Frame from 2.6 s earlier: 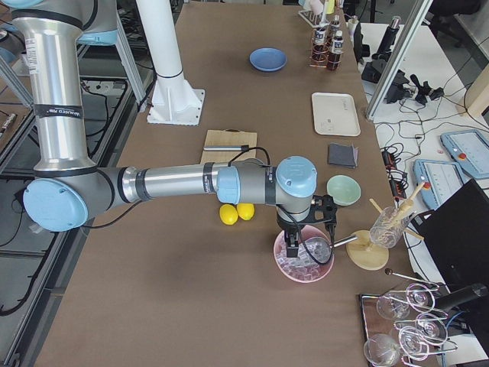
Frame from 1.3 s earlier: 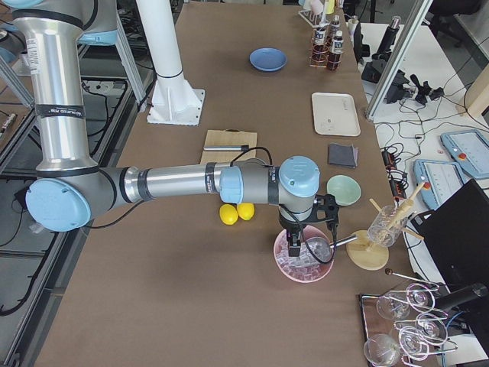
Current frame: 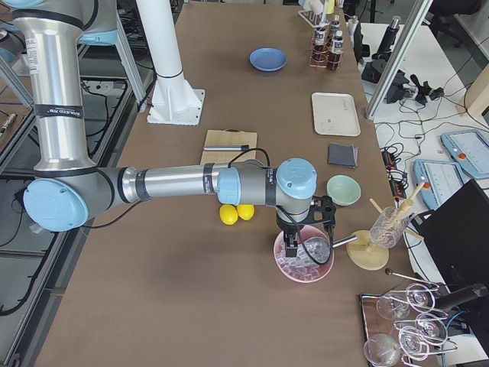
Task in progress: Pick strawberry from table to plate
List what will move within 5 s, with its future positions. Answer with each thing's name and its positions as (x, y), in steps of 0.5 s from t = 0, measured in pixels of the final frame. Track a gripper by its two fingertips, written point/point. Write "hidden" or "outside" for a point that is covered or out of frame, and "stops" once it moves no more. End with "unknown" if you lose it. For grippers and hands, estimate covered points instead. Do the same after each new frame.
robot's left gripper: outside outside outside outside outside outside outside outside (287, 7)/(285, 11) (284, 22)/(282, 27) (277, 40)/(275, 46)
robot's right gripper: (287, 222)/(289, 251) (287, 223)/(289, 251) (287, 223)/(289, 251) (288, 222)/(289, 250) (289, 220)/(291, 248) (289, 220)/(291, 248) (289, 218)/(291, 247) (294, 204)/(297, 231) (299, 180)/(301, 203) (297, 164)/(297, 186) (296, 164)/(296, 185)

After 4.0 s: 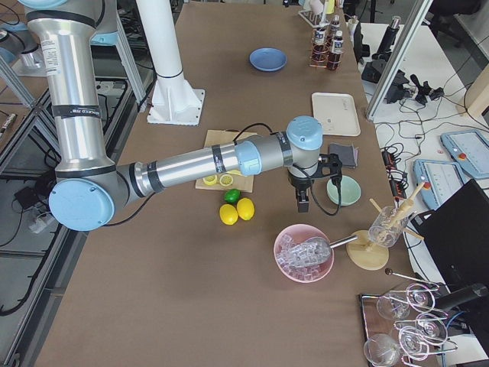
blue plate: (268, 59) (268, 59) (268, 59) (268, 59) (267, 60) (267, 61) (264, 62) (268, 66) (275, 72) (276, 79) (267, 89)
robot's left gripper: (287, 8)/(285, 12) (284, 23)/(282, 28) (277, 41)/(275, 46) (275, 46)/(273, 51) (273, 50)/(271, 54) (273, 52)/(271, 54) (270, 54)/(269, 55) (274, 53)/(274, 53) (283, 56)/(283, 56) (277, 71)/(277, 71) (263, 85)/(263, 85)
robot's right gripper: (299, 178)/(301, 202) (297, 164)/(297, 186) (296, 164)/(296, 185) (296, 164)/(295, 185) (296, 164)/(295, 185) (296, 164)/(295, 185) (297, 165)/(296, 186) (299, 163)/(298, 184) (302, 152)/(301, 172) (302, 143)/(301, 162) (294, 151)/(293, 168)

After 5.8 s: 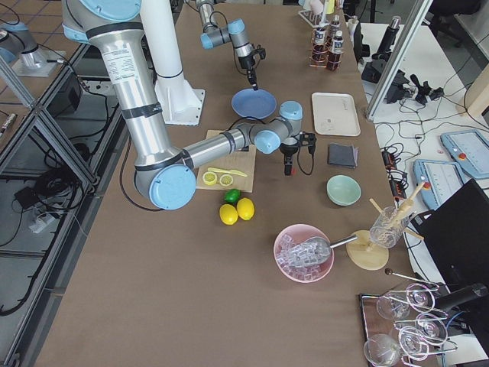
red strawberry: (290, 171) (290, 171) (290, 171) (291, 169) (292, 168) (294, 163) (291, 143) (284, 121) (267, 108) (257, 104) (254, 105)
robot's left gripper: (256, 91)/(256, 91) (256, 91)/(256, 91) (256, 91)/(256, 91) (256, 91)/(256, 91) (256, 90)/(256, 90) (258, 86)/(257, 91) (272, 73)/(270, 80) (287, 54)/(282, 62) (297, 32)/(292, 41) (294, 22)/(290, 30) (292, 5)/(287, 14)
robot's right gripper: (287, 159)/(287, 175) (289, 161)/(289, 176) (292, 165)/(292, 180) (293, 165)/(293, 178) (294, 167)/(294, 173) (296, 162)/(297, 167) (298, 145)/(298, 151) (287, 120)/(287, 125) (269, 105)/(269, 109) (258, 102)/(259, 106) (256, 104)/(256, 108)

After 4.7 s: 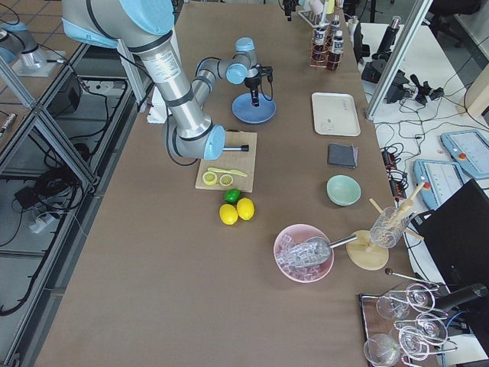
robot's left gripper: (292, 14)/(288, 22) outside/(286, 7) outside outside outside outside outside outside outside stops
robot's right gripper: (257, 102)/(257, 106) (255, 106)/(255, 110) (253, 108)/(254, 112) (256, 104)/(256, 112) (263, 94)/(263, 107) (279, 116)/(281, 130) (290, 153)/(294, 172) (287, 197)/(292, 221) (278, 234)/(281, 263) (271, 248)/(272, 277) (279, 243)/(281, 273)

